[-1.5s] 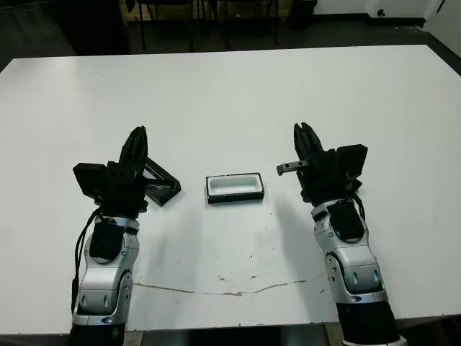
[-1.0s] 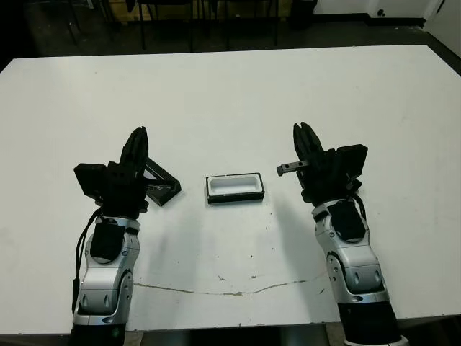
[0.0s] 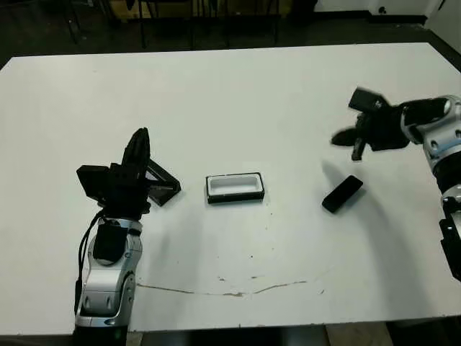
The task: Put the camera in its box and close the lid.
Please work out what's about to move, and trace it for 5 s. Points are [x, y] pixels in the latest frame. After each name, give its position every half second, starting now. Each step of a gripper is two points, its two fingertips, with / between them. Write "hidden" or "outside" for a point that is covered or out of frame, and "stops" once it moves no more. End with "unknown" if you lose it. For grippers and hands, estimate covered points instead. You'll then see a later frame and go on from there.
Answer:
small black camera: [342, 194] [344, 195] [346, 196] [350, 201] [354, 209] [348, 226] stops
right gripper: [331, 143]/[333, 138] [335, 159]/[337, 155] [338, 175]/[341, 171] [346, 188]/[348, 184] [355, 199]/[357, 195] [361, 223]/[359, 217] [362, 209]/[362, 202] [367, 178]/[377, 168] [368, 159]/[388, 146] [350, 187]/[380, 169] [333, 216]/[373, 192]

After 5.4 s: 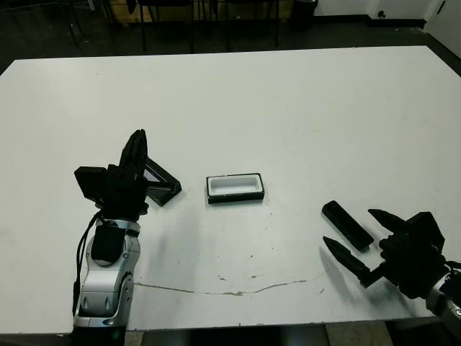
small black camera: [348, 226] [348, 226] [348, 226] [347, 224] [357, 195] [310, 117] [251, 136] [248, 163] [246, 172] [244, 176] [243, 181]
right gripper: [323, 236]/[368, 210] [326, 239]/[372, 218] [336, 234]/[369, 222] [341, 234]/[360, 225] [351, 204]/[369, 197] [310, 130]/[322, 115] [258, 145]/[260, 126] [258, 170]/[254, 152] [258, 177]/[253, 160] [255, 182]/[250, 166] [254, 186]/[249, 171]

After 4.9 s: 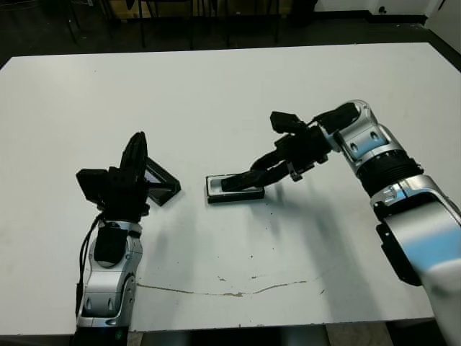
small black camera: [243, 180] [241, 182] [238, 184] [235, 185] stops
black box lid: [151, 180] [151, 180] [151, 180] [151, 180] [151, 180] [151, 180] [151, 180] [151, 180] [151, 180] [150, 181] [141, 187]
left gripper: [138, 133]/[143, 132] [138, 134]/[144, 133] [138, 136]/[144, 135] [138, 137]/[144, 136] [122, 117]/[128, 116] [105, 97]/[112, 96] [103, 88]/[110, 88] [159, 124]/[164, 126] [192, 155]/[196, 158] [186, 180]/[189, 183] [165, 202]/[168, 204]
right gripper: [255, 185]/[250, 170] [253, 189]/[245, 172] [250, 193]/[241, 174] [248, 197]/[236, 177] [259, 176]/[260, 155] [271, 156]/[284, 133] [281, 139]/[301, 117] [284, 137]/[295, 125] [285, 138]/[290, 132] [284, 143]/[289, 137] [286, 143]/[291, 138]

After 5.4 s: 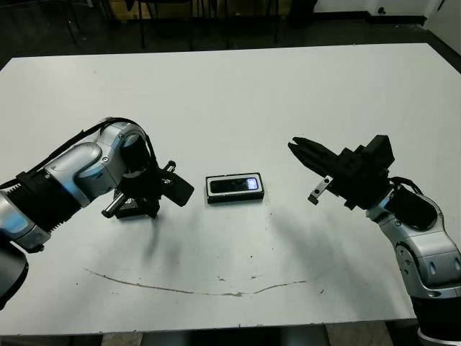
left gripper: [152, 217]/[155, 218] [175, 197]/[178, 199] [160, 144]/[167, 145] [116, 139]/[141, 139] [99, 157]/[146, 149] [99, 165]/[151, 153] [100, 173]/[150, 163] [102, 182]/[149, 173] [104, 189]/[150, 181] [108, 194]/[151, 188] [115, 197]/[152, 193]
right gripper: [288, 143]/[292, 138] [287, 145]/[292, 140] [288, 145]/[293, 140] [283, 146]/[288, 141] [281, 149]/[285, 144] [281, 150]/[286, 145] [281, 151]/[285, 146] [280, 152]/[285, 148] stops

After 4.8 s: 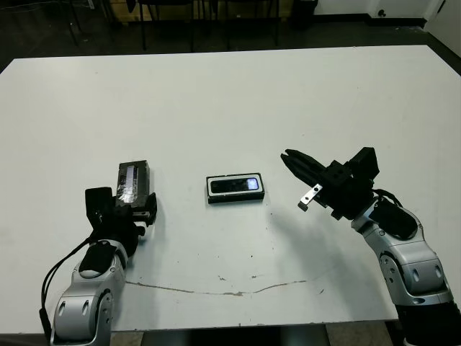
black box lid: [133, 189] [134, 190] [137, 146] [182, 114] [205, 148] [216, 162] [225, 172] [230, 178] [231, 180] stops
left gripper: [114, 197]/[154, 192] [117, 197]/[150, 194] [115, 154]/[149, 156] [159, 111]/[183, 135] [184, 136]/[197, 162] [195, 149]/[205, 174] [205, 160]/[209, 186] [210, 170]/[210, 196] [212, 173]/[214, 199] [214, 174]/[219, 200] [217, 174]/[223, 201]
right gripper: [281, 154]/[285, 150] [282, 158]/[287, 153] [285, 156]/[289, 152] [297, 147]/[302, 143] [310, 140]/[315, 136] [309, 138]/[314, 134] [308, 137]/[313, 133] [306, 137]/[311, 133] stops

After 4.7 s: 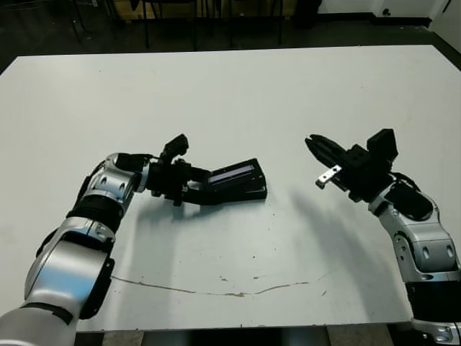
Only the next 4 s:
black box lid: [233, 180] [236, 182] [239, 184] [240, 186] [235, 187] stops
left gripper: [215, 174]/[221, 200] [218, 174]/[224, 201] [222, 174]/[226, 202] [227, 173]/[229, 206] [201, 172]/[200, 214] [167, 145]/[181, 179] [175, 134]/[196, 156] [204, 148]/[218, 159] [233, 161]/[240, 163]

